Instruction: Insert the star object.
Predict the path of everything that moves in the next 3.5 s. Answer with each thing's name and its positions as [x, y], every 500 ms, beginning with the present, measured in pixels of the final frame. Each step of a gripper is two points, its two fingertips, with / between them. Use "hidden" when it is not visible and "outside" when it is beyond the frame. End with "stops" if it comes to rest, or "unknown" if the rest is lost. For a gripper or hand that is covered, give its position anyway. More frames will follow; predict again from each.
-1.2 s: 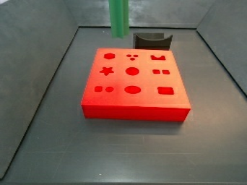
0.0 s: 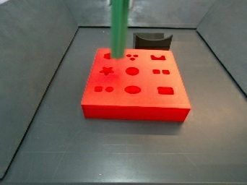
green star peg: [120, 24] [115, 27] [111, 29] [109, 31] [105, 37] [104, 41] [102, 50] [101, 59]
robot gripper: [109, 5]/[130, 9] [105, 9]/[126, 12] [100, 13]/[122, 16] [98, 16]/[119, 19] [95, 23]/[115, 26] [93, 28]/[113, 31] [93, 37]/[111, 41] [92, 46]/[109, 50]

